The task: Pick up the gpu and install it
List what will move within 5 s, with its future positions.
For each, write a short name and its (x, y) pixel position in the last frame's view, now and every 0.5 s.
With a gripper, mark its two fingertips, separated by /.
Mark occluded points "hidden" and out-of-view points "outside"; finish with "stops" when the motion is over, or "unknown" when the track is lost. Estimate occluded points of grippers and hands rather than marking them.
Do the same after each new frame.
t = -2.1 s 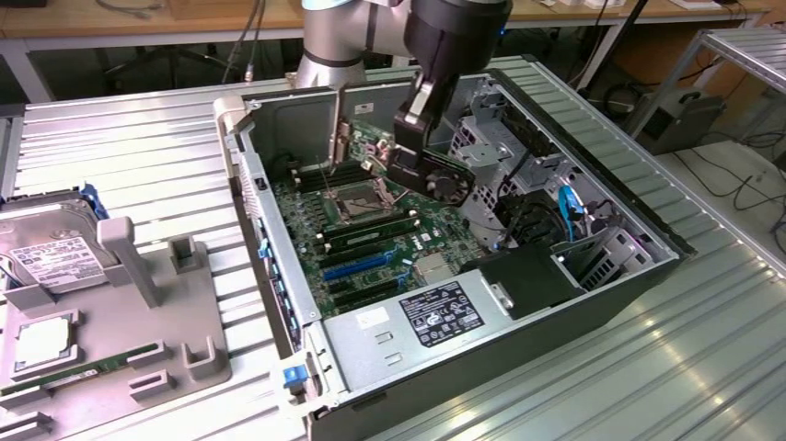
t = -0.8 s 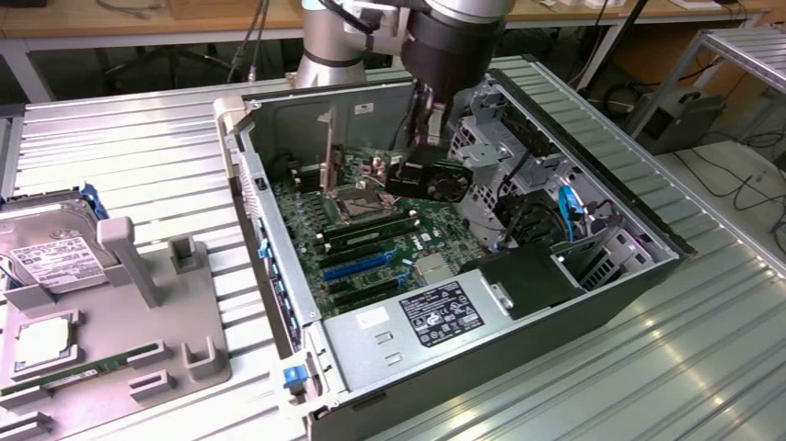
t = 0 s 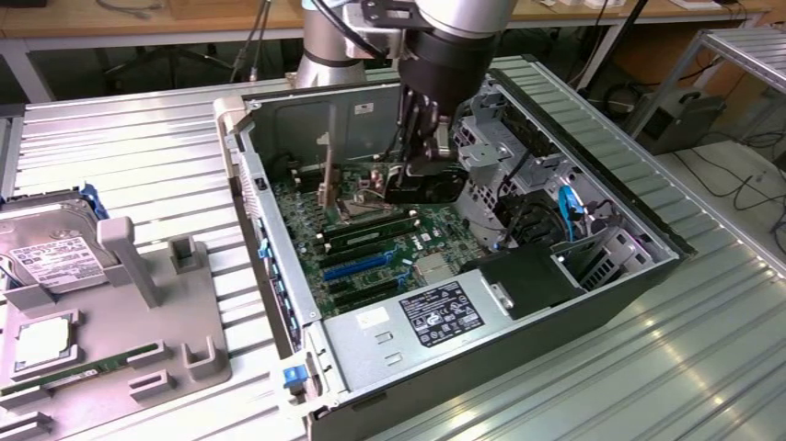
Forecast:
graphics card with black fan: (392, 183) (391, 186) (390, 189) (384, 197) (376, 209) (368, 222) (361, 233) (357, 243) stops
black two-finger gripper: (422, 174)/(416, 163) (424, 176)/(416, 167) (423, 179)/(415, 169) (417, 189)/(410, 179) (407, 203)/(401, 193) (396, 218)/(391, 209) (387, 232)/(383, 222) (383, 243)/(379, 233) (381, 246)/(378, 237) stops

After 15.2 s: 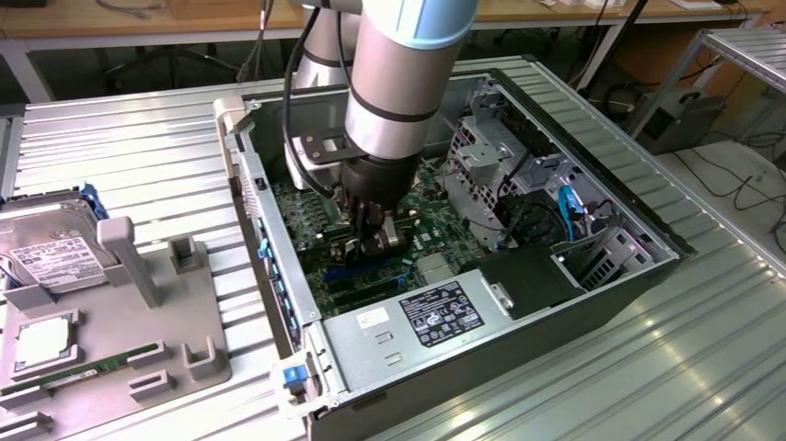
black two-finger gripper: (373, 252)/(370, 243) (372, 254)/(368, 244) (371, 255)/(367, 245) (370, 256)/(367, 246) (370, 257)/(366, 247) (370, 255)/(366, 245) (370, 253)/(365, 241) (368, 247)/(365, 238) (367, 241)/(364, 234) stops

